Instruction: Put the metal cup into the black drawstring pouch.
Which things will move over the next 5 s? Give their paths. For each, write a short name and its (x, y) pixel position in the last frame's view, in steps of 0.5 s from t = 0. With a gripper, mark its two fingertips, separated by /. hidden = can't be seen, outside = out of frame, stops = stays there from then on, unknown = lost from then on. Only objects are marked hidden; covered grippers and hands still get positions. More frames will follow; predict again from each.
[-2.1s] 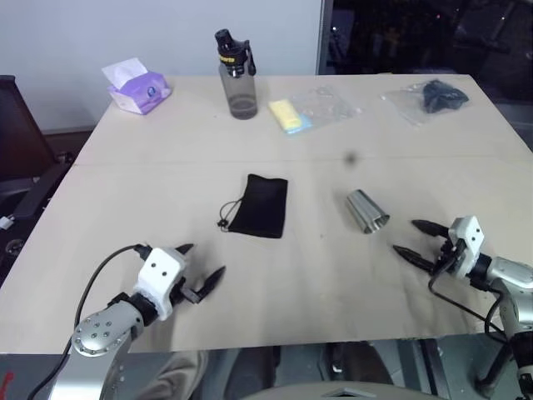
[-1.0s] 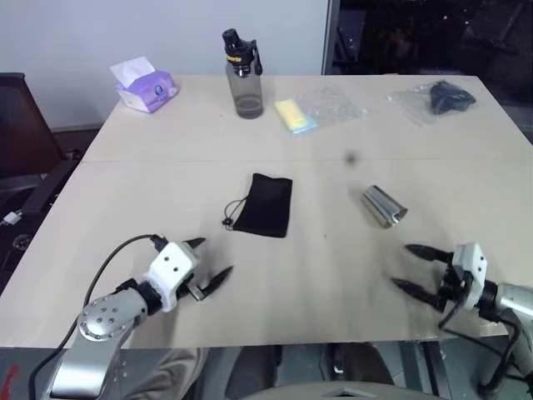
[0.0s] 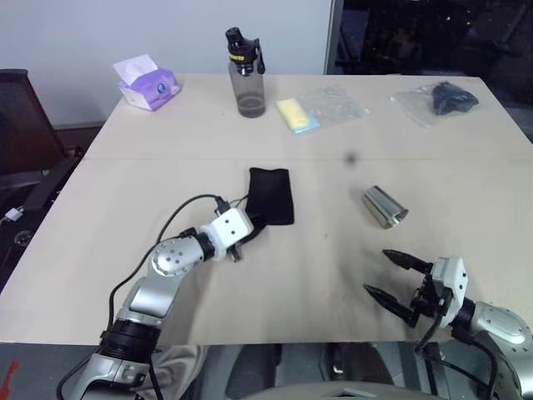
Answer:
black drawstring pouch: (269, 198) (272, 191) (276, 185) (279, 187) (282, 190) (285, 194) (289, 198) (287, 196) stops
metal cup: (386, 207) (384, 207) (384, 207) (384, 207) (383, 206) (383, 205) (382, 203) (381, 204) (381, 204) (370, 208) (356, 212)
left gripper: (258, 215)/(265, 220) (266, 210)/(272, 213) (275, 197)/(279, 200) (279, 198)/(282, 202) (277, 200)/(284, 208) (275, 203)/(286, 215) (272, 205)/(288, 223) (281, 210)/(291, 222) (290, 212)/(294, 216) stops
right gripper: (363, 284)/(382, 250) (361, 269)/(383, 238) (370, 236)/(398, 218) (364, 229)/(393, 218) (371, 223)/(386, 217) (374, 220)/(384, 216) (377, 217)/(382, 215) (375, 219)/(381, 217) (376, 219)/(381, 217) (369, 227)/(377, 222) (360, 237)/(372, 227)

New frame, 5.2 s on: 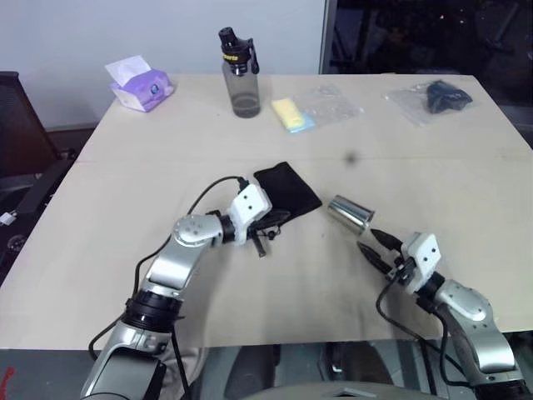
black drawstring pouch: (285, 193) (285, 192) (284, 191) (284, 191) (282, 190) (280, 188) (279, 188) (278, 187) (287, 187) (298, 189) (304, 191)
left gripper: (287, 210)/(291, 213) (295, 208)/(300, 212) (301, 205)/(307, 211) (307, 202)/(314, 209) (300, 198)/(307, 209) (292, 193)/(300, 209) (287, 193)/(296, 210) (288, 199)/(294, 206) (298, 196)/(302, 200) (308, 195)/(311, 198) (312, 196)/(316, 199)
right gripper: (356, 241)/(370, 229) (349, 248)/(362, 234) (342, 252)/(354, 237) (336, 255)/(348, 240) (335, 254)/(348, 239) (334, 254)/(348, 238) (334, 254)/(348, 238) (336, 255)/(348, 240) (338, 246)/(351, 232) (334, 208)/(347, 201) (332, 187)/(340, 184)

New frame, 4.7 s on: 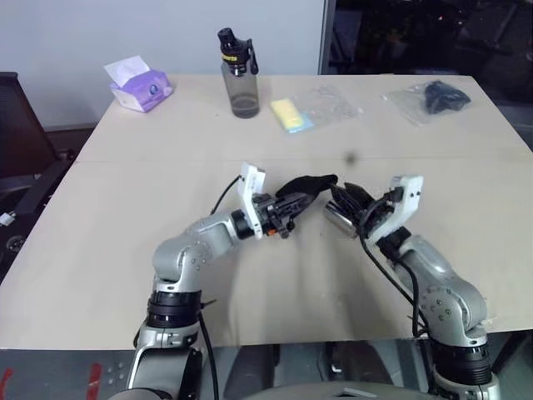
black drawstring pouch: (303, 190) (305, 191) (306, 194) (306, 194) (307, 192) (309, 188) (310, 184) (315, 182) (319, 168) (315, 165) (311, 169)
left gripper: (311, 195)/(315, 198) (313, 197)/(316, 200) (311, 196)/(320, 201) (316, 197)/(323, 208) (315, 194)/(323, 207) (313, 196)/(321, 206) (311, 198)/(319, 205) (314, 196)/(319, 202) (310, 178)/(314, 182) (305, 172)/(308, 176) (303, 175)/(306, 179)
right gripper: (331, 185)/(344, 182) (332, 189)/(337, 186) (336, 188)/(341, 184) (333, 188)/(337, 184) (331, 188)/(335, 184) (331, 188)/(335, 184) (331, 188)/(335, 183) (327, 190)/(331, 185) (342, 222)/(363, 206) (340, 233)/(363, 218) (346, 227)/(351, 225)

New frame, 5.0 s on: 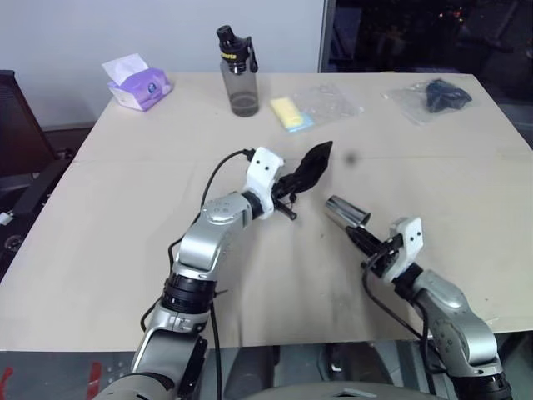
black drawstring pouch: (311, 169) (311, 170) (315, 168) (310, 172) (313, 181) (317, 184) (325, 184) (330, 175) (336, 166) stops
metal cup: (346, 214) (339, 177) (333, 183) (338, 172) (326, 180) (321, 182) hidden hidden (342, 168) stops
left gripper: (303, 175)/(306, 179) (306, 177)/(309, 182) (311, 176)/(315, 180) (322, 183)/(325, 187) (326, 183)/(329, 187) (327, 187)/(330, 191) (328, 187)/(332, 191) (329, 171)/(333, 175) (330, 155)/(334, 158) stops
right gripper: (346, 227)/(351, 225) (339, 197)/(345, 193) (333, 200)/(339, 197) (335, 186)/(340, 183) (326, 198)/(329, 193) (320, 201)/(324, 196) (318, 202)/(324, 195) (314, 208)/(328, 196) (311, 213)/(331, 197) (318, 207)/(333, 195) (335, 198)/(339, 193)

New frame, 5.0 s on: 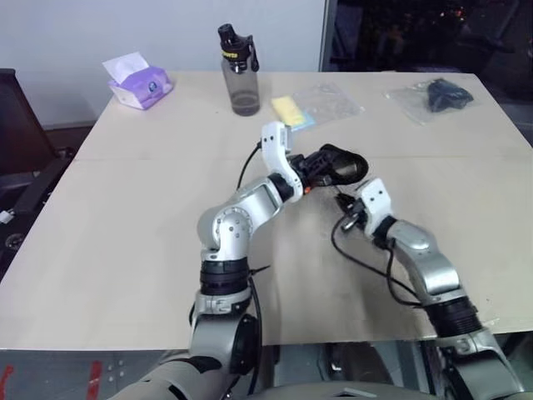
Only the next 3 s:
black drawstring pouch: (340, 166) (352, 161) (348, 159) (343, 157) (336, 165) (349, 160) (335, 174)
left gripper: (330, 153)/(333, 157) (326, 143)/(351, 149) (335, 140)/(353, 146) (344, 137)/(355, 142) (354, 146)/(358, 150) (338, 167)/(354, 185) (272, 214)/(289, 231)
right gripper: (335, 198)/(339, 193) (391, 86)/(396, 80) (374, 81)/(378, 74) (357, 76)/(361, 69) (359, 20)/(366, 12) (389, 3)/(397, 2) (369, 75)/(378, 62)

